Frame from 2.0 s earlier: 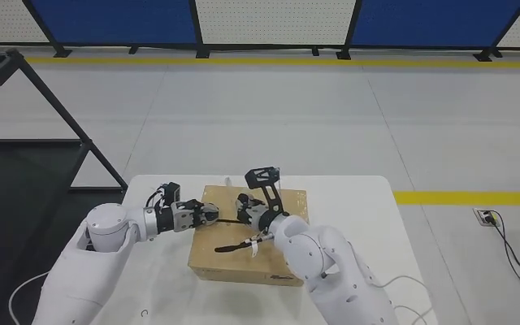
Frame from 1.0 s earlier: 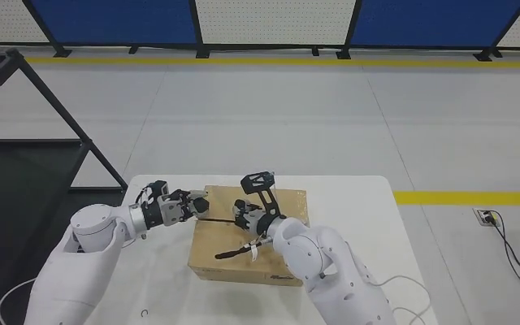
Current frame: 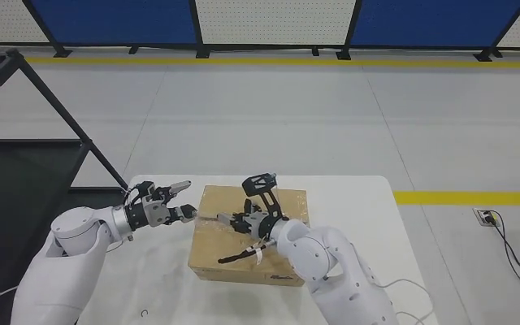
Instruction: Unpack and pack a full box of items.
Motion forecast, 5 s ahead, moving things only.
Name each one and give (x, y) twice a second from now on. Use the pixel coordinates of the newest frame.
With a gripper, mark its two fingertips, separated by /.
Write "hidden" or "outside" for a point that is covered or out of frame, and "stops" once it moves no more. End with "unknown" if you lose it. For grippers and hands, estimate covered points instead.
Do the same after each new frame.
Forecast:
robot's left gripper: (195, 213)/(188, 180) (199, 219)/(198, 196) (196, 227)/(193, 197) (201, 220)/(201, 210) (200, 210)/(200, 209) (198, 209)/(198, 209) (200, 213)/(200, 213) (202, 214)/(202, 214) (202, 216)/(202, 212) (195, 219)/(195, 201) (196, 199)/(196, 197)
robot's right gripper: (215, 217)/(247, 206) (217, 215)/(248, 205) (218, 214)/(247, 205) (220, 213)/(248, 205) (223, 210)/(251, 203) (224, 207)/(253, 201) (224, 208)/(256, 206) (221, 209)/(251, 215) (224, 208)/(253, 218) stops

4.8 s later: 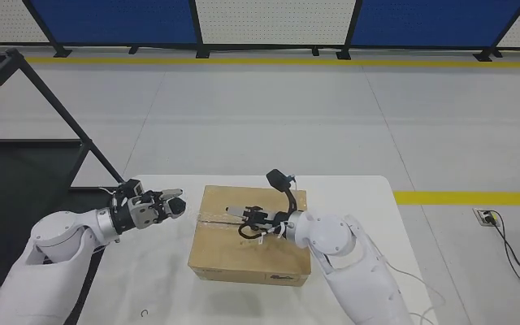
robot's left gripper: (185, 206)/(182, 188) (216, 210)/(216, 209) (211, 216)/(211, 215) (211, 209)/(211, 209) (195, 198)/(195, 198) (184, 198)/(171, 170) (186, 205)/(167, 165) (186, 205)/(167, 165) (186, 205)/(167, 165) (186, 205)/(167, 165) (183, 203)/(162, 163)
robot's right gripper: (226, 208)/(255, 218) (227, 208)/(255, 218) (225, 209)/(253, 217) (216, 209)/(245, 217) (198, 207)/(226, 217) (189, 205)/(219, 217) (209, 207)/(237, 219) (240, 212)/(265, 225) (279, 210)/(295, 228) (291, 213)/(300, 228) (204, 221)/(228, 230)

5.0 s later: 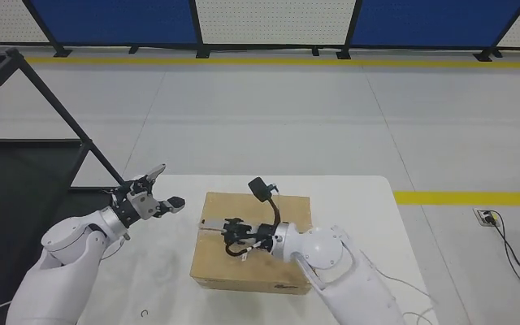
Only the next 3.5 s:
robot's right gripper: (204, 221)/(228, 230) (183, 213)/(212, 226) (213, 210)/(235, 225) (275, 207)/(284, 225) (324, 214)/(323, 232) (296, 206)/(298, 223) (285, 202)/(290, 223) (330, 182)/(317, 193)

